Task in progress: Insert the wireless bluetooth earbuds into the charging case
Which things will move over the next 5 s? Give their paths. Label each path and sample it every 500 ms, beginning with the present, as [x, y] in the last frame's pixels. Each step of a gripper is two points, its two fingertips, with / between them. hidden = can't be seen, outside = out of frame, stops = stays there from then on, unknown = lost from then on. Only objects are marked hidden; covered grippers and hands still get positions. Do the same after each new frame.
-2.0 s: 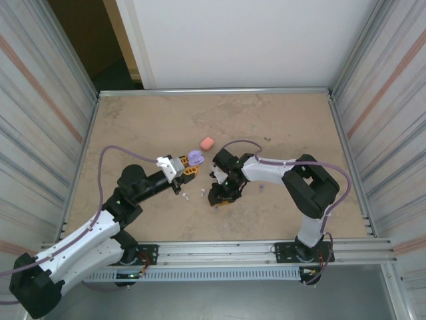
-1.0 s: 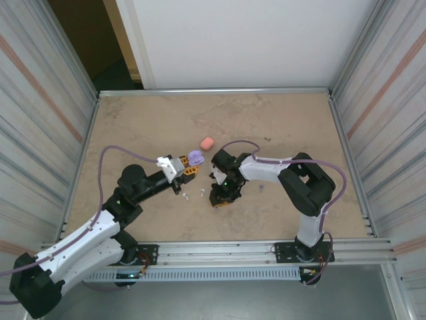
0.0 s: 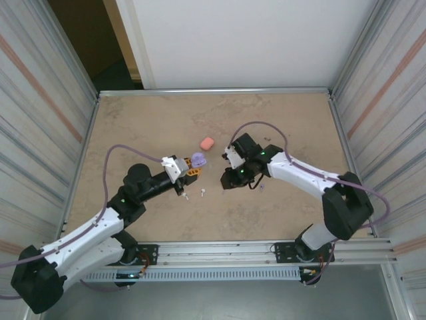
purple charging case: [198, 160] [205, 162] [212, 164] [216, 165] [216, 166] [216, 166] [216, 166] [217, 165] [219, 162] [217, 161] [215, 159]
purple earbud: [224, 191] hidden hidden hidden hidden hidden hidden hidden [218, 165] [215, 164] [213, 162]
robot's left gripper: [198, 162]/[201, 166] [206, 164]/[208, 168] [215, 167]/[216, 171] [218, 168]/[219, 172] [219, 168]/[220, 172] [219, 168]/[221, 172] [219, 168]/[221, 172] [219, 168]/[221, 172] [220, 164]/[221, 168] [219, 162]/[221, 166] [215, 159]/[217, 163]
robot's right gripper: [224, 185]/[227, 184] [231, 167]/[234, 166] [229, 158]/[231, 155] [221, 157]/[223, 154] [218, 158]/[220, 155] [217, 160]/[219, 156] [216, 162]/[219, 157] [215, 164]/[221, 155] [227, 149]/[234, 142] [224, 152]/[231, 146] [240, 151]/[251, 146]

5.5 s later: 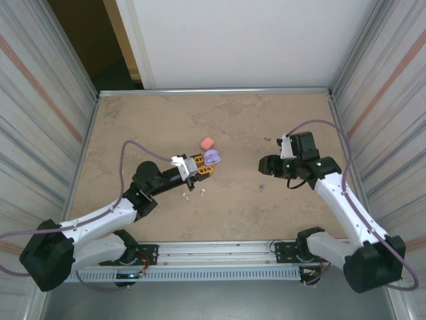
robot's left gripper: [212, 159]/[215, 163] [212, 160]/[214, 164] [212, 160]/[214, 165] [211, 160]/[213, 165] [211, 160]/[213, 165] [211, 160]/[213, 165] [211, 161]/[213, 166] [210, 161]/[212, 165] [214, 161]/[216, 165] [218, 159]/[220, 163] [221, 158]/[223, 162]
robot's right gripper: [261, 166]/[272, 168] [262, 182]/[270, 184] [261, 182]/[269, 183] [259, 184]/[267, 184] [259, 184]/[266, 184] [260, 184]/[265, 185] [261, 184]/[265, 184] [259, 180]/[263, 180] [253, 165]/[256, 165] [244, 156]/[247, 155] [233, 149]/[236, 148]

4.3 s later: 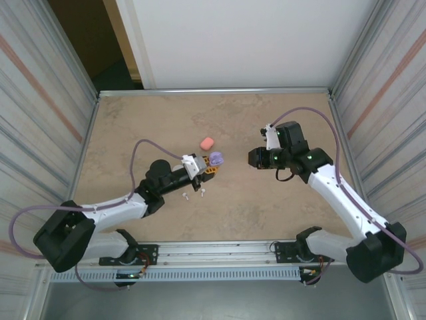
purple charging case: [216, 159] [219, 157] [221, 156] [220, 154] [220, 154] [220, 153] [220, 152] [221, 152] [218, 145] [212, 115] [221, 120]
purple earbud: [214, 162] [217, 161] [219, 159] [218, 158] [218, 158] [218, 157] [218, 156] [218, 156] [215, 148] [210, 119] [218, 123]
purple earbud: hidden hidden hidden hidden hidden hidden hidden [224, 154] [222, 146] [217, 117] [225, 121]
robot's left gripper: [216, 161]/[218, 165] [220, 158]/[222, 162] [221, 157]/[223, 161] [222, 156]/[224, 160] [222, 155]/[224, 159] [222, 155]/[224, 159] [222, 155]/[224, 159] [222, 154]/[224, 158] [220, 152]/[222, 156] [213, 117]/[216, 122] [225, 124]/[226, 128]
robot's right gripper: [249, 157]/[252, 157] [237, 153]/[239, 152] [229, 144]/[232, 143] [225, 143]/[228, 142] [224, 146]/[228, 144] [223, 147]/[227, 146] [222, 150]/[232, 146] [237, 146]/[252, 139] [251, 150]/[269, 146] stops

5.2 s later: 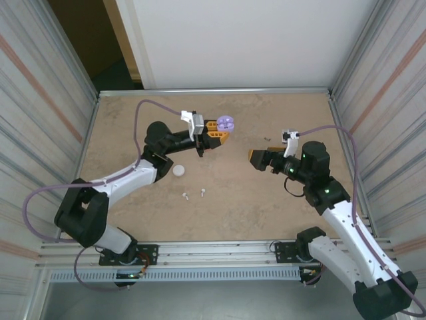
purple charging case: [226, 124] [226, 126] [226, 128] [226, 128] [226, 128] [226, 129] [226, 131] [227, 130] [234, 129] [237, 131] [236, 138]
robot's left gripper: [227, 127]/[228, 131] [228, 128]/[229, 133] [228, 130]/[229, 135] [229, 131]/[229, 135] [229, 131]/[230, 136] [229, 131]/[230, 136] [230, 132]/[230, 136] [228, 131]/[229, 135] [234, 130]/[235, 134] [236, 134]/[238, 135] [234, 141]/[237, 142]
robot's right gripper: [251, 150]/[268, 148] [253, 141]/[266, 139] [246, 129]/[254, 124] [229, 126]/[236, 119] [225, 127]/[231, 120] [225, 128]/[229, 122] [226, 129]/[229, 121] [242, 122]/[249, 114] [267, 126]/[280, 128] [274, 131]/[288, 134] [275, 132]/[289, 136]

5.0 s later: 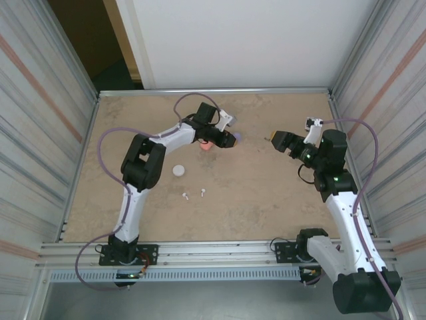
purple charging case: [236, 138] [236, 139] [238, 142] [240, 145] [241, 146] hidden hidden hidden hidden hidden [240, 145]
robot's left gripper: [234, 141]/[237, 142] [235, 142]/[237, 143] [235, 145]/[239, 146] [233, 144]/[239, 147] [230, 124]/[238, 129] [199, 120]/[208, 121] [171, 115]/[185, 116] [149, 118]/[166, 116] stops
robot's right gripper: [275, 132]/[289, 136] [277, 134]/[291, 139] [279, 137]/[293, 142] [279, 138]/[294, 142] [278, 138]/[293, 142] [248, 145]/[264, 147] [212, 151]/[226, 150] [184, 153]/[196, 151] [170, 158]/[181, 156] [164, 162]/[173, 160] [169, 171]/[178, 168]

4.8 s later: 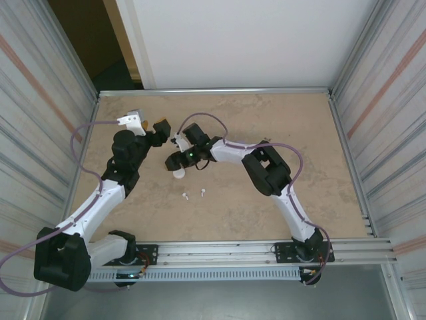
white charging case: [179, 173] [178, 179] [178, 181] [178, 183] [178, 183] [178, 183] [177, 183] [180, 179] [201, 155] [225, 135] [240, 132]
robot's left gripper: [146, 121]/[164, 118] [147, 121]/[165, 118] [147, 121]/[165, 119] [147, 121]/[165, 119] [146, 122]/[164, 119] [145, 122]/[163, 119] [144, 122]/[163, 119] [144, 122]/[162, 118] [153, 116]/[171, 118] [192, 116]/[200, 126] [223, 121]/[225, 135]
robot's right gripper: [167, 167]/[175, 164] [171, 174]/[179, 171] [173, 180]/[181, 176] [175, 177]/[186, 170] [181, 185]/[188, 165] [179, 188]/[181, 168] [178, 189]/[179, 173] [179, 185]/[180, 175] [200, 157]/[203, 145] [228, 141]/[234, 128] [239, 137]/[245, 124]

